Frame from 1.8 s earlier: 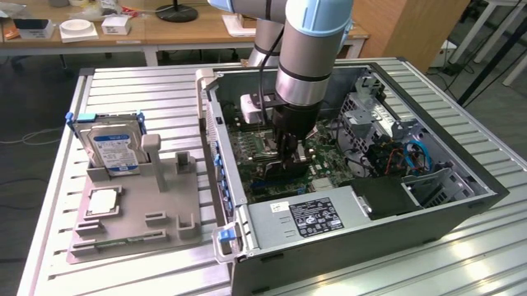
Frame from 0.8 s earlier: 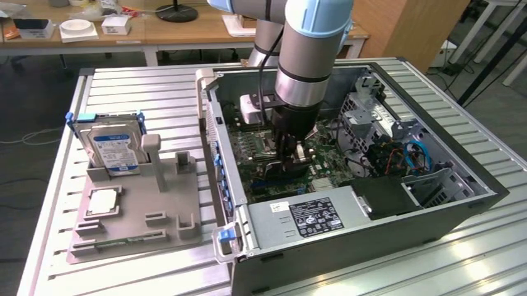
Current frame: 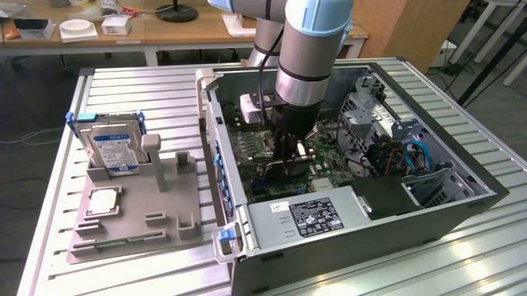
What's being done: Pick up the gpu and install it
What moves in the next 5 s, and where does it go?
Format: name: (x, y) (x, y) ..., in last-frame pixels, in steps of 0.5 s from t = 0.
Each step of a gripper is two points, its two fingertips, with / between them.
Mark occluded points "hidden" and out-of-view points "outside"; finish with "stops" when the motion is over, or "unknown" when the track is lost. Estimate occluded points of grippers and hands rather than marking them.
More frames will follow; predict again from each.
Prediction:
gripper: (279, 159)/(286, 177) (280, 155)/(287, 173) (281, 150)/(289, 168) (282, 143)/(291, 161) (283, 144)/(290, 159) (285, 148)/(288, 156) (286, 151)/(287, 153) (286, 152)/(286, 152) (286, 152)/(286, 152) (286, 152)/(286, 152) (283, 155)/(283, 155)

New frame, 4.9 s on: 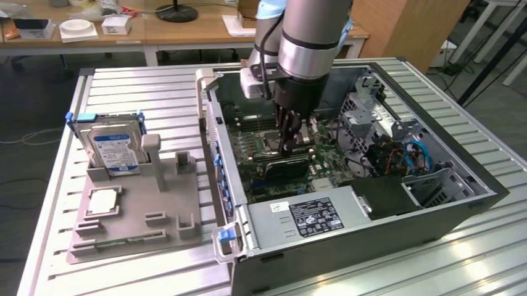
gripper: (284, 154)/(284, 154) (279, 158)/(279, 158) (278, 160)/(278, 160) (278, 161)/(278, 162) stops

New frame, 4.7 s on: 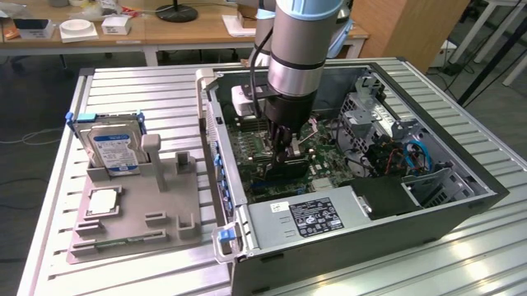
gripper: (278, 165)/(278, 165) (278, 163)/(278, 163) (277, 158)/(277, 159) (271, 156)/(271, 157) (262, 156)/(263, 157) (254, 156)/(254, 156) (247, 153)/(247, 154) (240, 152)/(240, 152) stops

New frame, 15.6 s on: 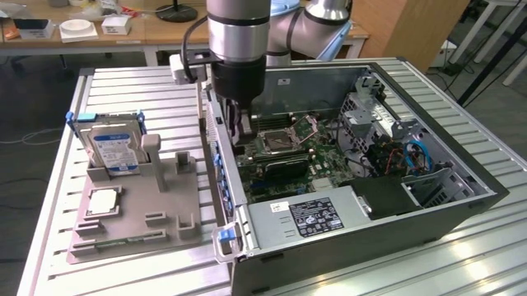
gripper: (238, 153)/(238, 153) (238, 148)/(238, 148) (238, 149)/(238, 149) (249, 151)/(249, 151) (261, 153)/(261, 153) (272, 154)/(272, 154) (282, 156)/(283, 156) (286, 159)/(286, 159) (285, 162)/(285, 162) stops

